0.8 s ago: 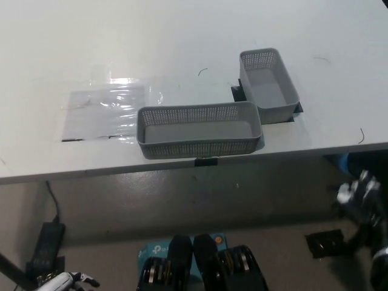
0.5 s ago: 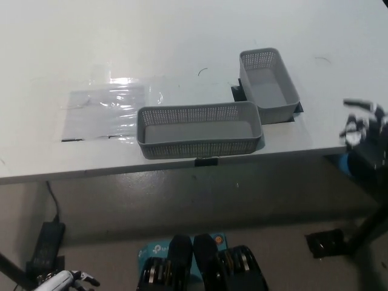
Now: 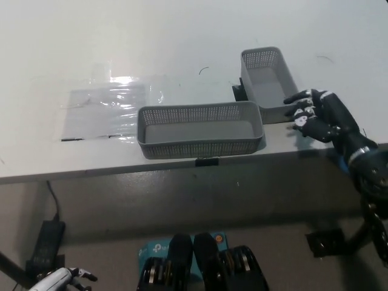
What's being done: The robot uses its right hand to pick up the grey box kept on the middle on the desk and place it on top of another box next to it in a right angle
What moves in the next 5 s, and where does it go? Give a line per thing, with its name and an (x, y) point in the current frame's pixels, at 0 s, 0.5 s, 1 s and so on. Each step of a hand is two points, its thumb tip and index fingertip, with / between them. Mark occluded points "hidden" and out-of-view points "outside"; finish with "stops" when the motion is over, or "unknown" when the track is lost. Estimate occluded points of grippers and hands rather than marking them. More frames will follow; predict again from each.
small grey perforated box: (269, 85) (269, 85) (269, 85) (269, 85) (269, 85) (269, 86) (269, 83) (267, 77) (276, 70) (288, 67) (304, 60)
right robot hand: (293, 127)/(284, 102) (276, 98)/(276, 60) (273, 95)/(264, 59) (259, 107)/(247, 72) (270, 117)/(255, 87) (273, 123)/(258, 95) (270, 122)/(255, 99) (264, 117)/(256, 103) (259, 99)/(259, 85) (259, 84)/(263, 68) (270, 72)/(275, 56)
left robot hand: (90, 289)/(97, 279) (89, 289)/(95, 279) (87, 290)/(94, 284) (87, 289)/(95, 285) (88, 287)/(95, 280) (84, 281)/(91, 276) (84, 275)/(90, 267) (83, 273)/(90, 268) (84, 274)/(91, 269) stops

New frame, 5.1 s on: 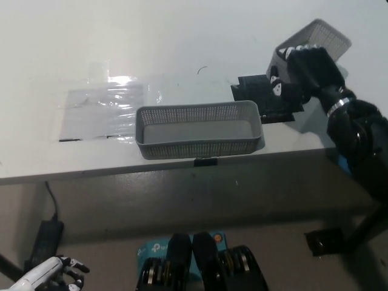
small grey perforated box: (308, 55) (256, 48) (230, 70) (209, 107) (199, 122) (192, 116) (184, 111) (182, 110) (182, 110) (186, 110) (179, 111)
right robot hand: (273, 67)/(279, 52) (223, 75)/(226, 57) (201, 104)/(200, 87) (187, 146)/(184, 132) (180, 162)/(177, 148) (181, 158)/(170, 141) (186, 151)/(157, 130) (189, 156)/(156, 133) (198, 189)/(161, 161) (241, 183)/(218, 134) (321, 207)/(324, 157)
left robot hand: (82, 278)/(89, 272) (82, 278)/(89, 273) (83, 277)/(89, 271) (82, 272)/(88, 262) (82, 270)/(89, 262) (82, 273)/(89, 268) (83, 274)/(90, 272) (84, 277)/(91, 273) (85, 281)/(92, 276) (88, 283)/(95, 279) (88, 283)/(95, 279)

